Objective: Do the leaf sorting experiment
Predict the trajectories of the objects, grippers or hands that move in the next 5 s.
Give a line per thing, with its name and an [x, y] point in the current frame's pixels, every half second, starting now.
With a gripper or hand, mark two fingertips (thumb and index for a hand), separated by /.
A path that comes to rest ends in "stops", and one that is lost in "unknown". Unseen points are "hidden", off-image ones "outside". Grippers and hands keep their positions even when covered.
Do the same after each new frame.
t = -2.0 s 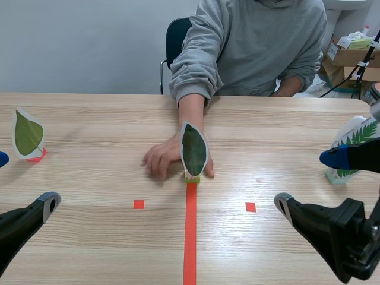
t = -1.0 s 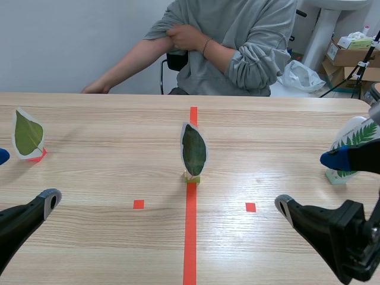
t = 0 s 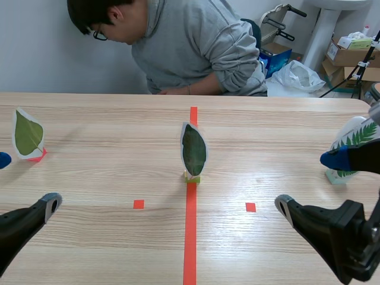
dark green oval leaf card on block: [194, 153] [194, 153] [194, 153] [194, 153] [194, 153] [196, 156] [197, 160] [154, 156] [90, 153] [39, 158] [6, 170]
robot's left gripper: [11, 159]/[57, 191] [86, 179]/[113, 210] [139, 151]/[164, 175] [172, 150]/[200, 172] [181, 149]/[207, 168] [197, 155]/[201, 158] [200, 156]/[200, 156] [169, 160]/[169, 160] [83, 152]/[83, 152] [40, 154]/[40, 154] outside

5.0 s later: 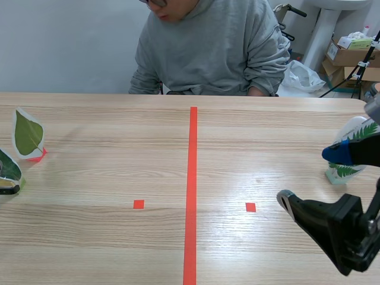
maple leaf card on light green block: hidden hidden hidden [217, 111] [201, 145] [192, 165] stops
hand on the right: outside outside outside [227, 109]/[217, 118] [212, 129]/[227, 139] [216, 118]/[232, 128] [233, 85]/[230, 93] outside outside outside outside
robot's left gripper: outside outside/[9, 164] outside/[25, 162] outside/[25, 193] [13, 134]/[61, 168] [12, 135]/[61, 169] [12, 135]/[61, 169] [12, 135]/[61, 169] [12, 135]/[61, 169] [13, 122]/[62, 155] [25, 147]/[70, 183]

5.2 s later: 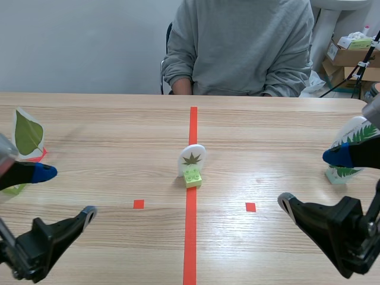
maple leaf card on light green block: [192, 165] [192, 165] [192, 165] [192, 165] [191, 165] [190, 163] [152, 153] [78, 150] [38, 162] stops
robot's left gripper: [57, 174]/[93, 205] [128, 162]/[151, 188] [171, 153]/[195, 175] [181, 155]/[195, 168] [193, 157]/[197, 161] [195, 158]/[196, 159] [154, 147]/[155, 148] [81, 145]/[83, 145] [36, 155]/[38, 155] [35, 155]/[45, 155] [23, 172]/[55, 171]

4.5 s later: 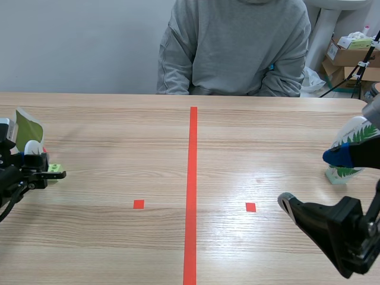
fern leaf card on yellow block: hidden hidden hidden [198, 72] [196, 111] [194, 149] stops
hand on the left: outside outside outside [189, 65]/[192, 68] [186, 107]/[189, 114] [183, 149]/[186, 160] [184, 112]/[161, 115] outside outside outside outside
robot's left gripper: [35, 155]/[45, 155] [23, 172]/[55, 171] outside/[23, 204] [28, 154]/[71, 186] [38, 150]/[80, 185] [38, 150]/[80, 185] [38, 148]/[80, 183] [38, 149]/[80, 183] [38, 149]/[80, 183] [38, 149]/[80, 184] [38, 156]/[79, 190]
robot's right gripper: [283, 201]/[322, 160] [283, 201]/[322, 160] [283, 201]/[322, 160] [283, 201]/[322, 160] [283, 201]/[322, 160] [283, 201]/[322, 160] [283, 201]/[322, 160] [283, 201]/[322, 160] [284, 202]/[322, 161] [298, 193]/[334, 158] [254, 154]/[279, 133]

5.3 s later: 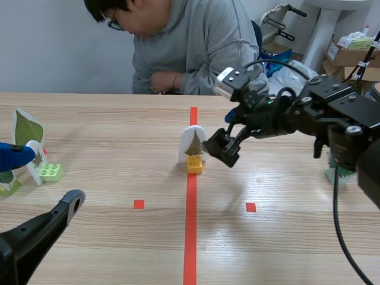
fern leaf card on yellow block: [194, 149] [189, 151] [185, 153] [182, 155] [181, 156] [202, 159] [256, 166] [317, 170] [337, 178] [334, 181] [334, 181]
robot's right gripper: [206, 144]/[227, 121] [182, 169]/[201, 142] [180, 165]/[195, 145] [185, 158]/[190, 151] [187, 156]/[188, 154] [199, 156]/[201, 154] [273, 179]/[276, 177] [348, 176]/[351, 175] [339, 186]/[342, 186] [316, 192]/[363, 187] [317, 231]/[358, 207]

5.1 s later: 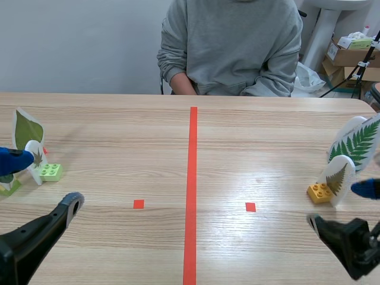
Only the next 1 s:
hand on the left: outside [252, 89]/[252, 95] [247, 59]/[251, 67]
robot's right gripper: [311, 218]/[351, 190] [291, 162]/[334, 130] [288, 158]/[331, 130]

